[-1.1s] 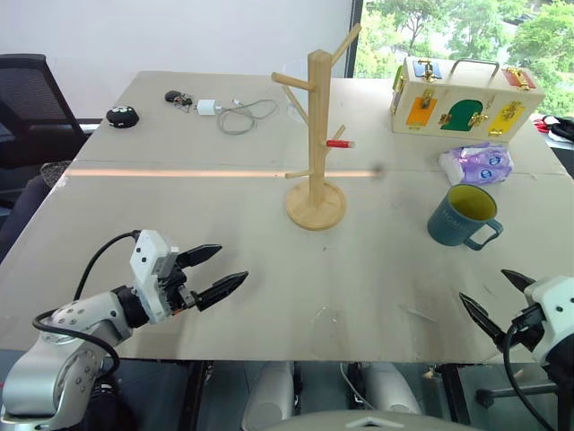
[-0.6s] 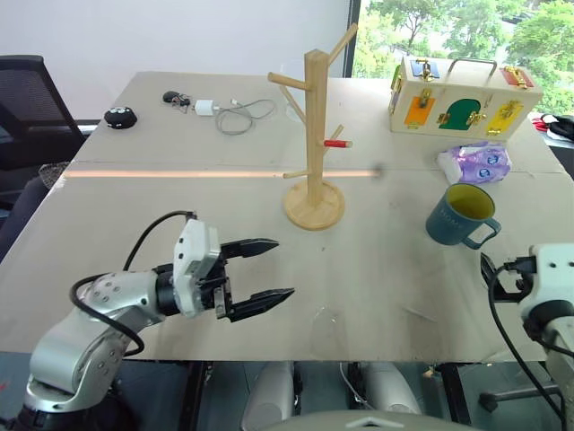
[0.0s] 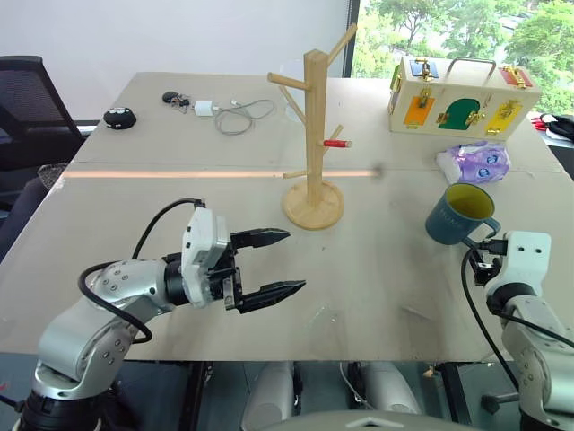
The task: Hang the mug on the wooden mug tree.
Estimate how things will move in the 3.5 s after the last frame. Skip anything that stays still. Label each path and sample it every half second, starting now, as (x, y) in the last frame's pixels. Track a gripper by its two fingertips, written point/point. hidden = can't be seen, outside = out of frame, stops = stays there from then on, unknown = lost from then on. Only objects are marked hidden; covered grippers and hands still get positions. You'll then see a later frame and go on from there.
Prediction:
teal mug with yellow interior: (462, 215) (456, 213) (448, 210) (406, 190) (367, 179) (328, 169) (323, 178) (323, 185)
left gripper: (291, 233)/(306, 282) (284, 231)/(301, 278) (275, 226)/(294, 273) (253, 218)/(275, 258) (234, 217)/(259, 255) (216, 215)/(242, 251) (212, 221)/(239, 254) (209, 224)/(237, 256)
right gripper: (509, 239)/(472, 245) (493, 220)/(474, 227) (482, 203)/(476, 209) (437, 171)/(434, 178) (395, 150)/(392, 158) (352, 130)/(350, 137) (361, 134)/(354, 153) (381, 134)/(368, 166)

